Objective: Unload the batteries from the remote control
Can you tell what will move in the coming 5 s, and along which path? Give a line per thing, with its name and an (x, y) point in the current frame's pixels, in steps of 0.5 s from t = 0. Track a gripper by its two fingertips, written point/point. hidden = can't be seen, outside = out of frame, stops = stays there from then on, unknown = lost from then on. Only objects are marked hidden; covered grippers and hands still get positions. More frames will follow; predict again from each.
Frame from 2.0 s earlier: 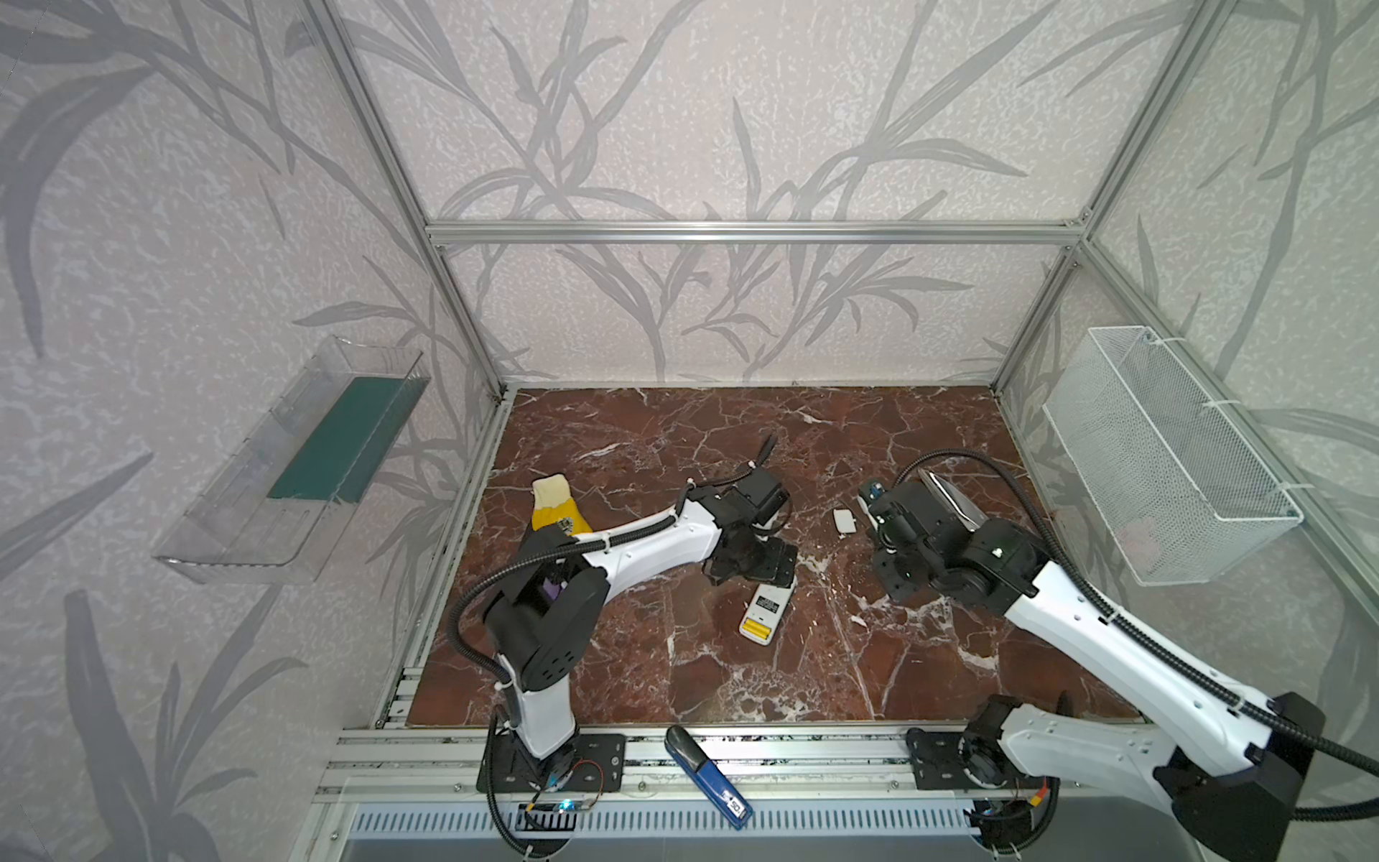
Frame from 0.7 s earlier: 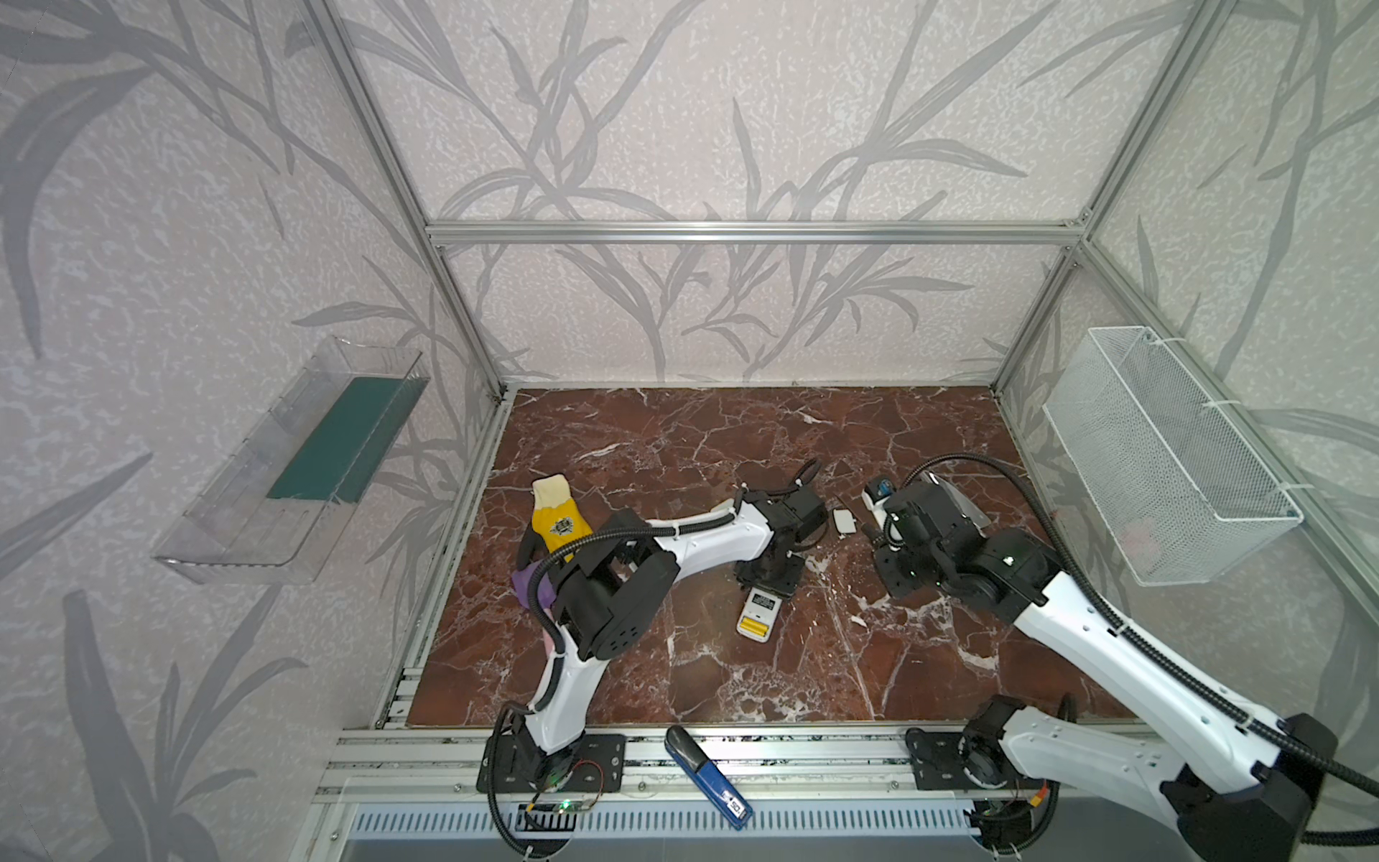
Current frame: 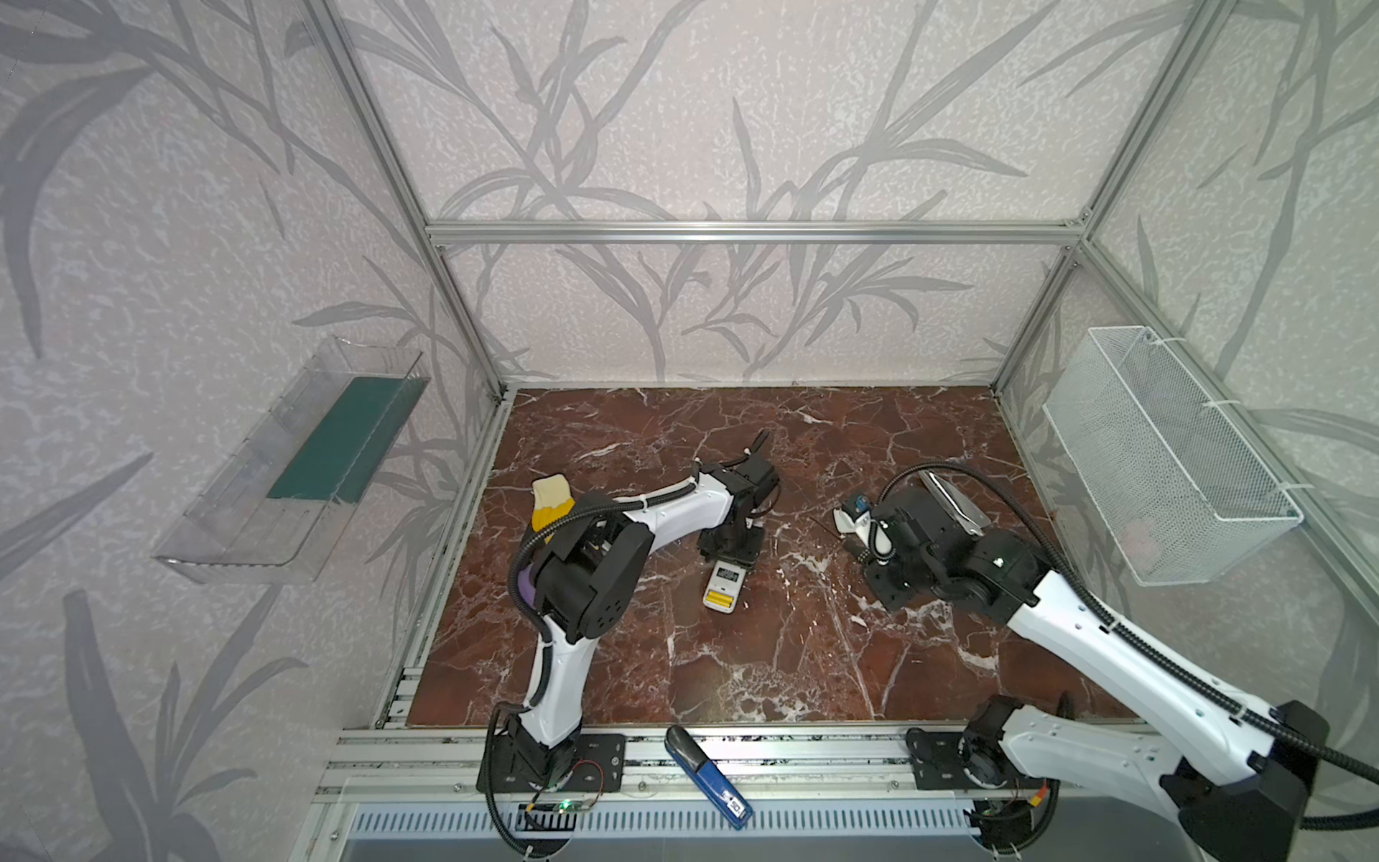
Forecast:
robot's right gripper: (864, 571)/(877, 560) (821, 614)/(827, 597) (802, 625)/(805, 606) (798, 618)/(801, 599) (797, 620)/(800, 602) (794, 615)/(797, 597) (796, 615)/(798, 597) (792, 614)/(794, 596) (797, 625)/(801, 607) (793, 626)/(798, 609) (787, 629)/(793, 612)

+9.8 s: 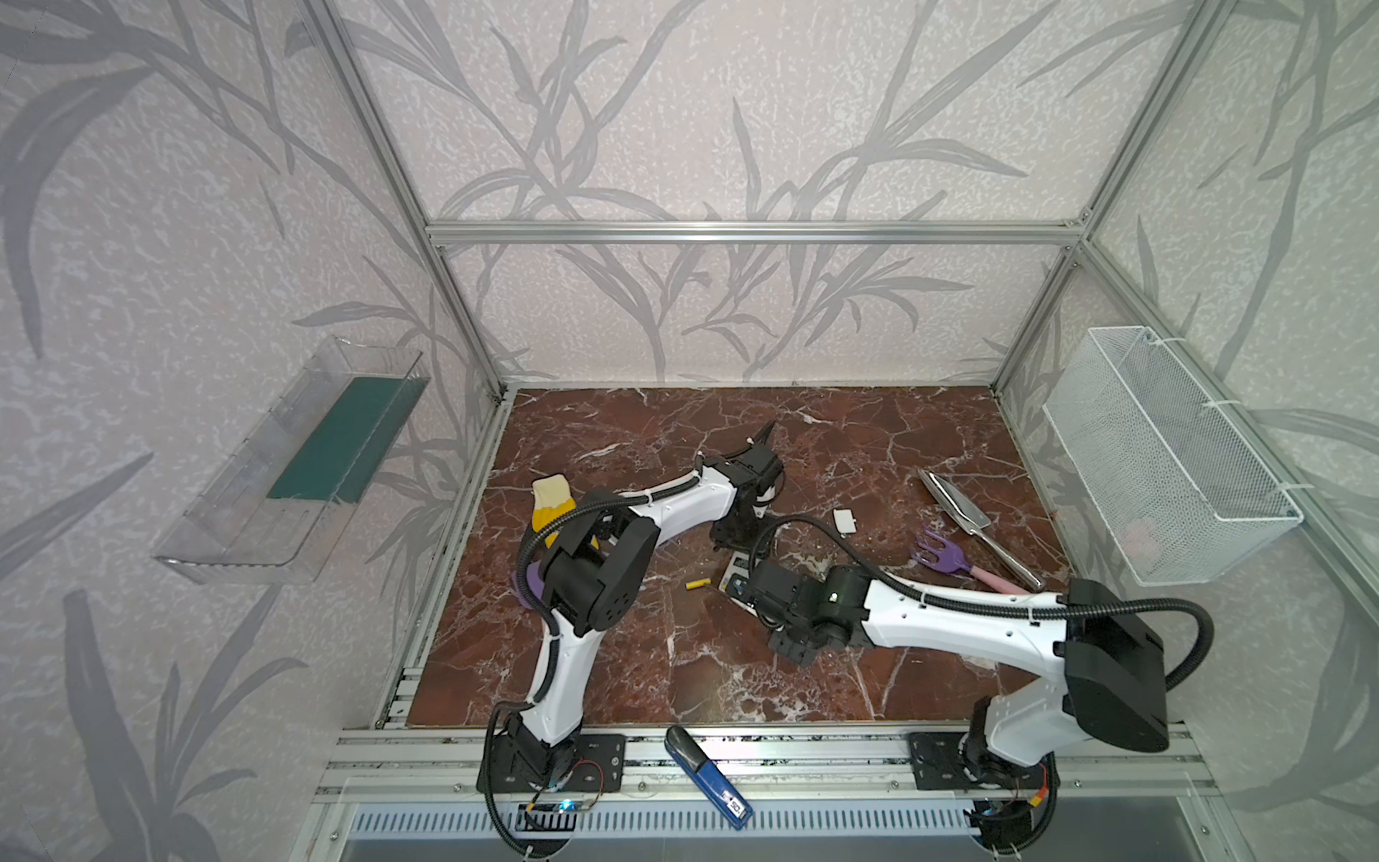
yellow battery: (733, 595) (736, 590) (737, 588) (736, 588) (736, 589) (739, 591) (741, 592) (745, 592) (751, 590) stops
robot's left gripper: (744, 549)/(767, 556) (745, 547)/(769, 553) (740, 543)/(776, 552) (740, 541)/(778, 550) (731, 541)/(767, 550) (729, 540)/(763, 549) (722, 548)/(756, 556) (716, 552)/(754, 561) (716, 545)/(755, 555) stops
robot's right gripper: (783, 634)/(790, 618) (790, 636)/(797, 621) (799, 639)/(808, 624) (790, 634)/(800, 620) (784, 632)/(794, 619) (802, 637)/(813, 624) (806, 646)/(816, 632) (796, 657)/(806, 644) (787, 666)/(798, 654) (799, 656)/(812, 644) (811, 648)/(823, 637)

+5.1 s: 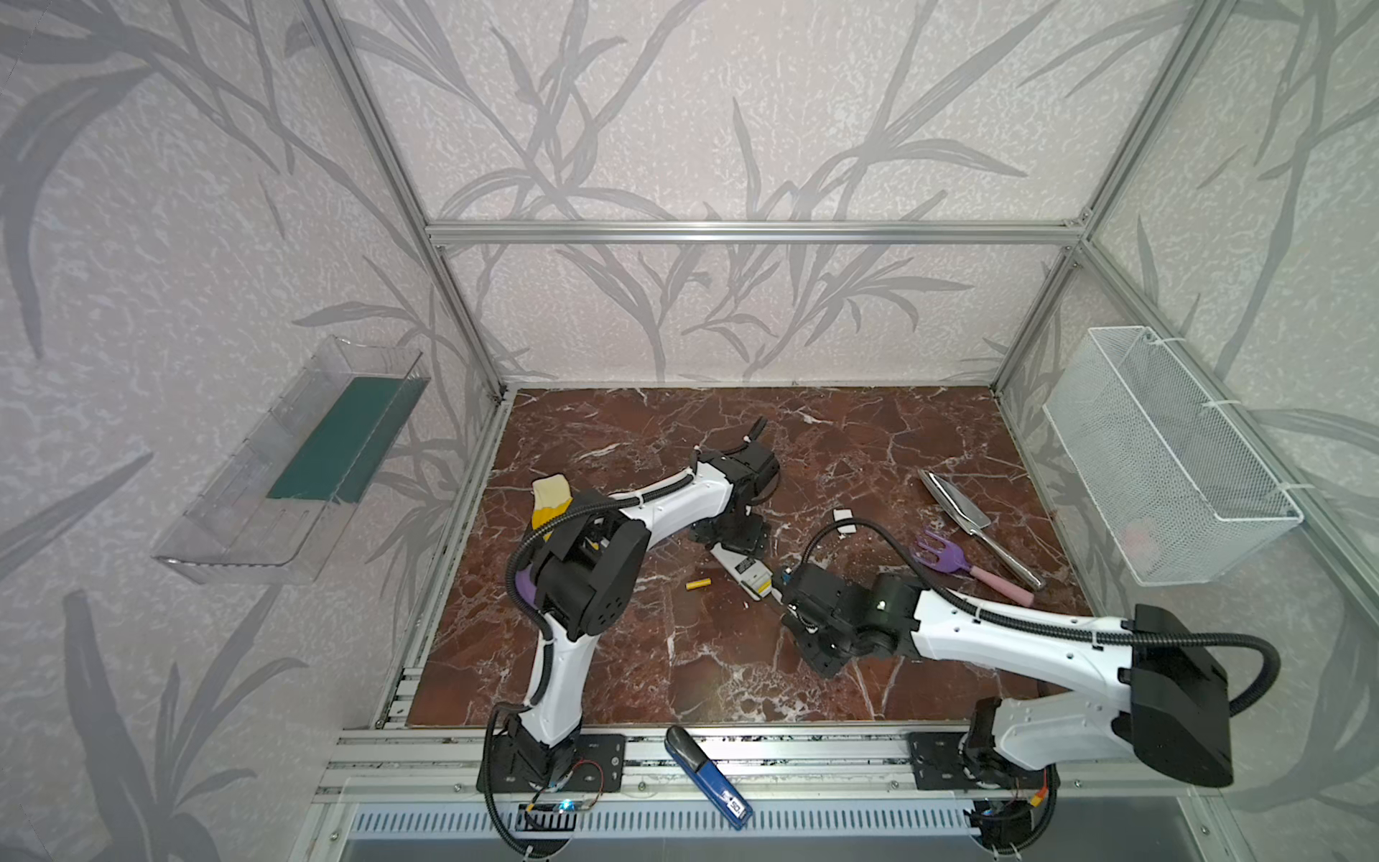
yellow battery: (761, 586) (763, 586) (772, 565) (777, 549) (776, 545) (776, 545) (780, 548) (788, 552) (791, 552) hidden hidden
robot's left gripper: (710, 541)/(754, 554) (710, 536)/(754, 552) (706, 528)/(753, 548) (711, 537)/(754, 561) (714, 549)/(748, 581) (725, 557)/(752, 587) (727, 567)/(744, 587) (739, 573)/(756, 594) stops
robot's right gripper: (806, 651)/(817, 640) (805, 662)/(817, 651) (819, 643)/(831, 634) (827, 634)/(839, 624) (830, 630)/(842, 620) (837, 623)/(849, 614) (835, 624)/(848, 615) (834, 628)/(848, 621) (827, 621)/(841, 616) (821, 620)/(835, 615) (815, 616)/(830, 612)

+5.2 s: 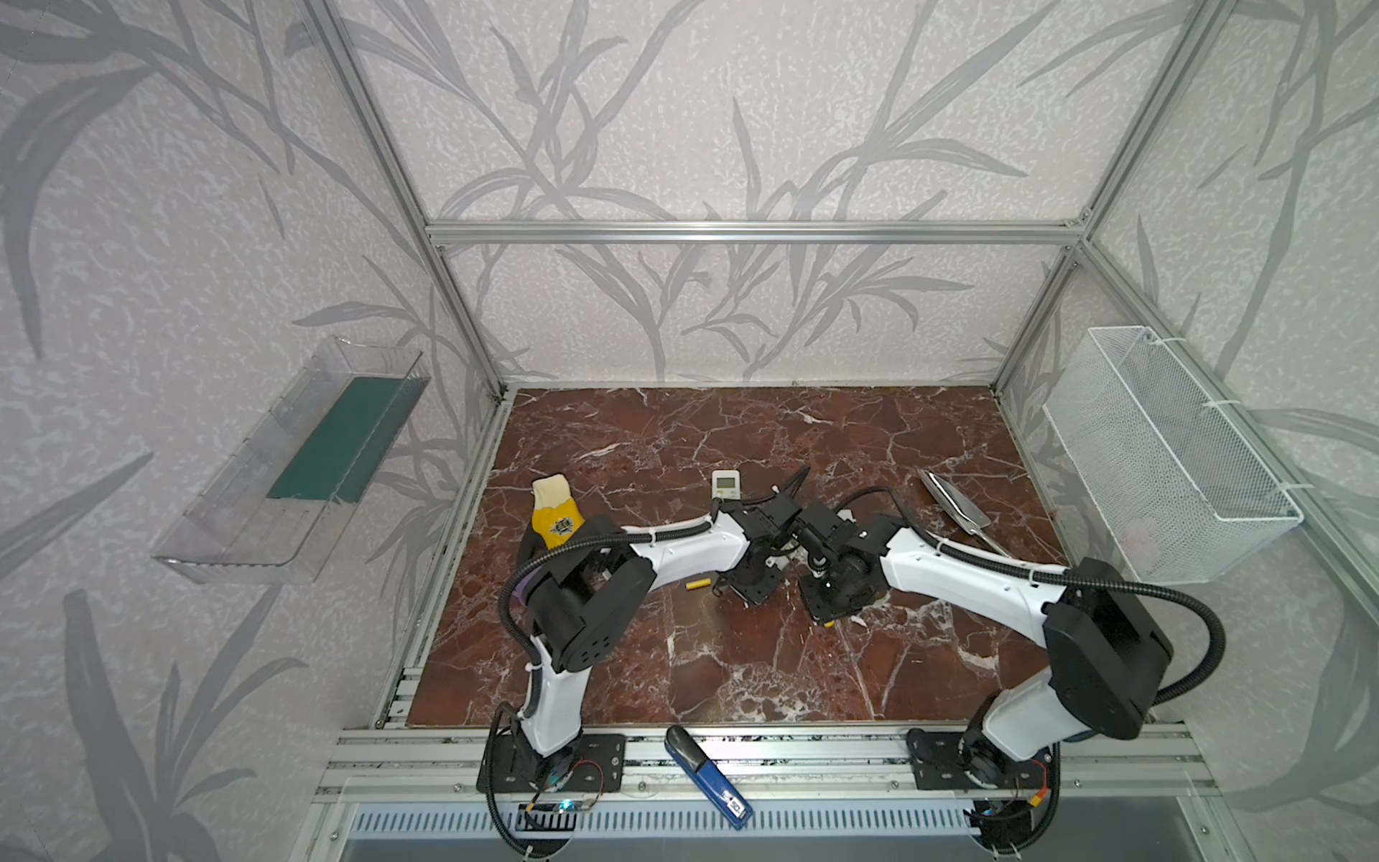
white remote with open battery compartment: (761, 562) (761, 562) (761, 562) (761, 562) (761, 562) (761, 562) (761, 562) (757, 561) (728, 551) (659, 526) (658, 529)
yellow battery: hidden hidden (797, 543) (813, 510) (833, 488) (843, 476) stops
small yellow-handled screwdriver: (819, 599) hidden hidden hidden hidden hidden hidden (880, 512) (886, 509) hidden hidden
robot's left gripper: (741, 577)/(761, 595) (741, 577)/(761, 595) (740, 577)/(761, 595) (740, 577)/(761, 595) (740, 577)/(761, 595) (740, 577)/(761, 595) (740, 577)/(761, 595) (738, 575)/(759, 593) (710, 545)/(733, 560) (644, 530)/(671, 535) (640, 539)/(669, 543)
robot's right gripper: (812, 614)/(827, 610) (813, 614)/(827, 610) (817, 613)/(831, 609) (824, 601)/(838, 597) (861, 546)/(876, 545) (870, 515)/(883, 515) (866, 511)/(879, 511) (868, 512)/(880, 511) (874, 507)/(887, 506) (893, 531)/(907, 531) (876, 568)/(891, 568)

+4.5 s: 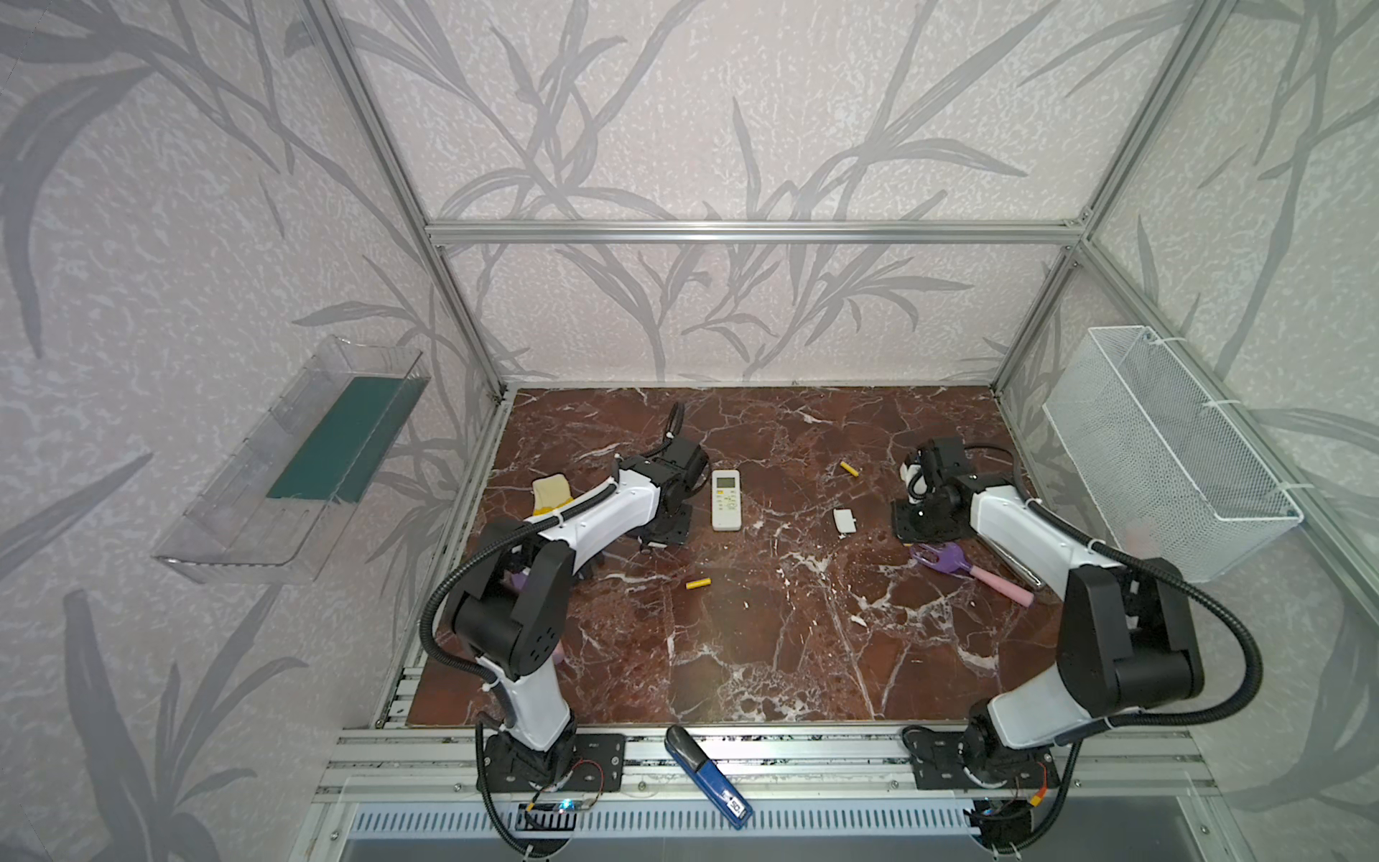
white remote with display and buttons: (726, 500) (726, 500) (726, 500) (726, 500) (726, 500) (726, 500) (728, 500) (733, 500) (730, 506) (754, 517) (777, 525)
robot's left gripper: (644, 530)/(671, 535) (640, 539)/(669, 543) (636, 545)/(670, 549) (633, 525)/(683, 529) (662, 510)/(712, 516) (683, 503)/(732, 511) (701, 506)/(748, 513) (714, 513)/(746, 518) (715, 519)/(740, 523) (738, 538)/(763, 541) (765, 547)/(790, 551)
robot's right gripper: (893, 531)/(907, 531) (876, 568)/(891, 568) (873, 565)/(887, 565) (871, 566)/(886, 566) (866, 566)/(887, 566) (856, 562)/(893, 560) (867, 538)/(909, 536) (869, 535)/(911, 533) (852, 536)/(889, 537) (809, 533)/(838, 533) (782, 530)/(806, 530)

